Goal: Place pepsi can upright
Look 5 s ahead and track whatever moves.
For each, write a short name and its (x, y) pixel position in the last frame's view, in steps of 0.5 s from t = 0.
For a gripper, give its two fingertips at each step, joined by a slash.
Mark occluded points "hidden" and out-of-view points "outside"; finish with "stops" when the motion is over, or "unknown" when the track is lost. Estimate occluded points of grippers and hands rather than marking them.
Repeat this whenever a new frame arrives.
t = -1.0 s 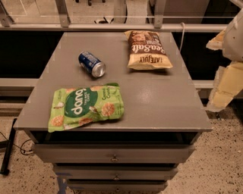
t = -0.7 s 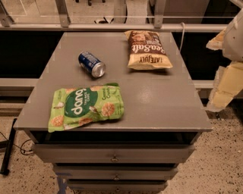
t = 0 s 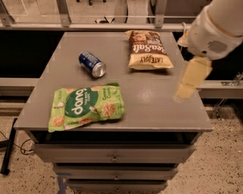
blue pepsi can: (92, 64) (92, 64) (92, 64) (92, 64) (92, 64) (92, 64) (92, 64) (92, 63) (92, 58) (84, 45) (92, 33)
robot gripper: (178, 100)/(178, 43) (140, 91)/(147, 41) (103, 83)/(116, 40) (78, 76)/(96, 39) (77, 72)/(98, 40) (78, 70)/(103, 41) (79, 73)/(105, 47) (79, 72)/(102, 50) (81, 63)/(96, 49) (73, 50)/(87, 38) (81, 37)/(93, 27)

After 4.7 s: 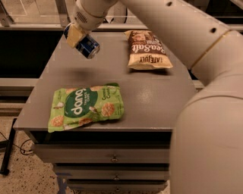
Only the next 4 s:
blue pepsi can: (82, 41) (98, 29) (121, 31) (144, 42) (160, 59) (168, 68) (172, 72) (175, 73) (177, 74)
robot gripper: (71, 46)/(84, 35) (87, 33)/(97, 22) (111, 34)/(120, 21) (136, 45)/(143, 30) (154, 64)/(160, 48) (162, 72)/(169, 56) (168, 79)/(174, 60) (172, 84)/(178, 61) (177, 90)/(181, 63)

